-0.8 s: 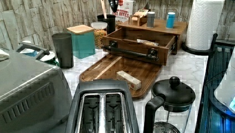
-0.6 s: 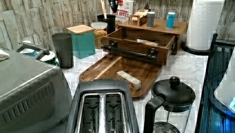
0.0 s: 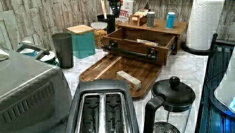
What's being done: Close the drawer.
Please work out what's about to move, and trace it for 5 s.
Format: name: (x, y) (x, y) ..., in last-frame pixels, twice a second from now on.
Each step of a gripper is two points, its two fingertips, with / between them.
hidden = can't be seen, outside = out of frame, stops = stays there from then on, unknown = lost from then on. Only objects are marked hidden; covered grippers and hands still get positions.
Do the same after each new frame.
wooden drawer with black handle: (140, 45) (140, 45) (140, 45) (140, 45) (140, 45) (140, 45) (140, 45) (142, 43) (145, 40) (150, 35) (151, 35)
robot gripper: (116, 18)/(117, 17) (117, 26)/(118, 25) (117, 34)/(118, 33) (119, 44)/(120, 43) (122, 54)/(124, 53) (125, 59)/(126, 58) (127, 61)/(128, 60) (130, 57)/(131, 56) (133, 53)/(135, 52) (140, 47)/(141, 46) (141, 46)/(142, 44)

